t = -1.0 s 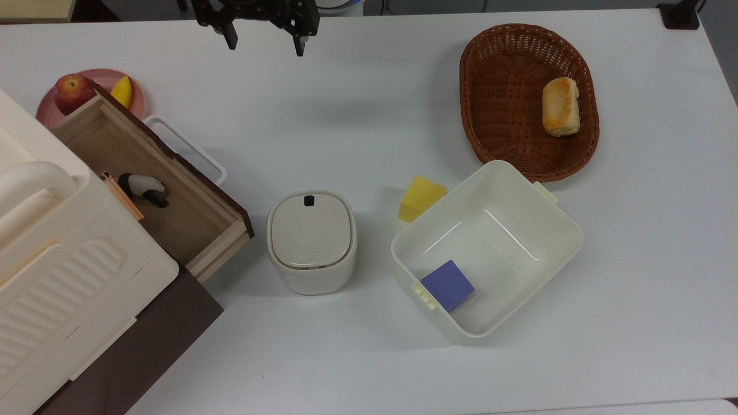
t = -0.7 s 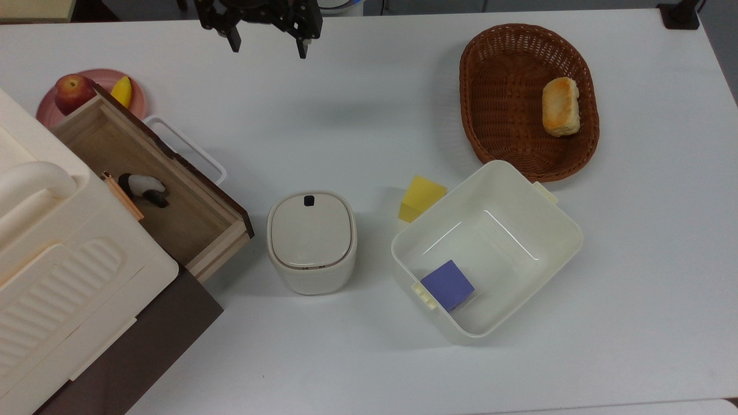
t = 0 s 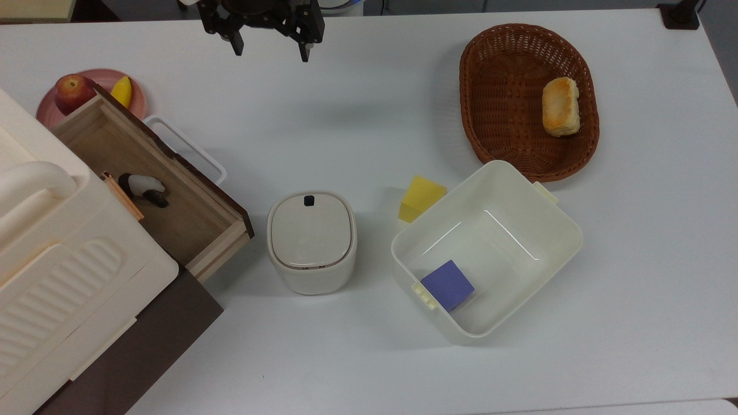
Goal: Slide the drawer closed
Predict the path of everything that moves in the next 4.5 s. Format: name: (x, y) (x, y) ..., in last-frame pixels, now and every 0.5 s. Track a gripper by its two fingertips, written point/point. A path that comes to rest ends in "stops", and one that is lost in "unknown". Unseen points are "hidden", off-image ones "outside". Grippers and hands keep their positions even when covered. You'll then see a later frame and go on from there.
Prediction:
wooden drawer with white handle: (145, 196) (145, 196) (145, 196) (145, 196) (145, 196) (144, 197) (125, 210) (97, 233) (83, 244) (83, 244)
gripper: (243, 51)/(303, 57) (242, 51)/(303, 57) (237, 50)/(297, 57) (248, 56)/(290, 60) (274, 86)/(275, 86) (225, 127)/(225, 127) (180, 165)/(180, 165) (131, 184)/(131, 184) (141, 176)/(142, 176) (192, 112)/(210, 118)

